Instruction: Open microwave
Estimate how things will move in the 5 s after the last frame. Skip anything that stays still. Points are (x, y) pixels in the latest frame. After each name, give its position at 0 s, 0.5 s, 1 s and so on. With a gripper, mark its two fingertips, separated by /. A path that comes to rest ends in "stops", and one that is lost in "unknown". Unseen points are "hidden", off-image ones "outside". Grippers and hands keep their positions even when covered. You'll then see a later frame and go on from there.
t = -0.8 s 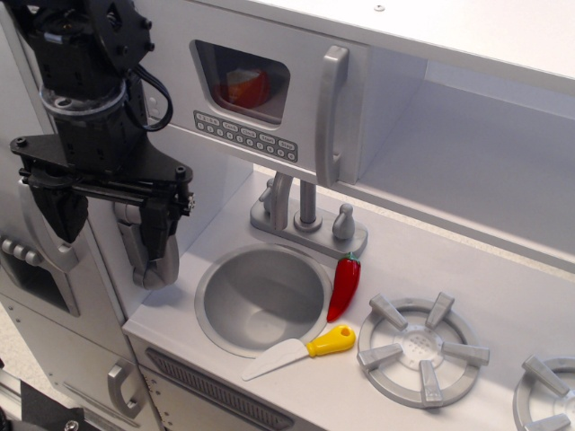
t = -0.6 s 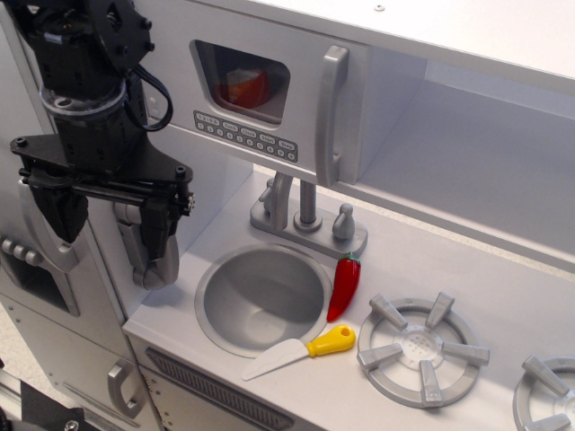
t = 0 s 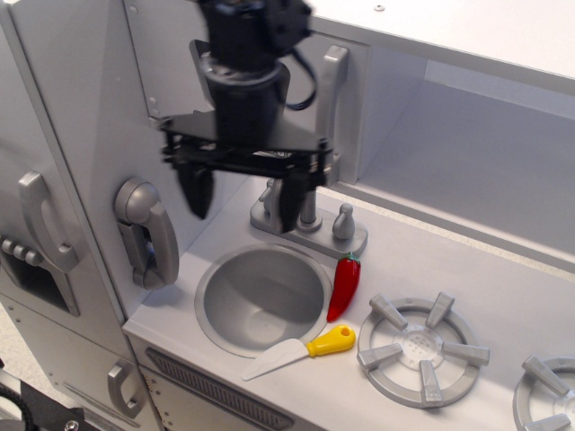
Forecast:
gray microwave door: (253, 87) (253, 87) (253, 87) (253, 87) (243, 94) (235, 99) (233, 101) (233, 101) (233, 101) (222, 107) (205, 115)
black robot gripper: (201, 218)/(287, 233) (273, 175)/(355, 188) (279, 115)/(357, 125) (301, 116)/(346, 123) (286, 134)/(318, 142) (232, 151)/(288, 166) (238, 181)/(324, 203) (312, 173)/(401, 190) (352, 124)/(441, 131) (330, 109)/(413, 116) (267, 117)/(341, 129)

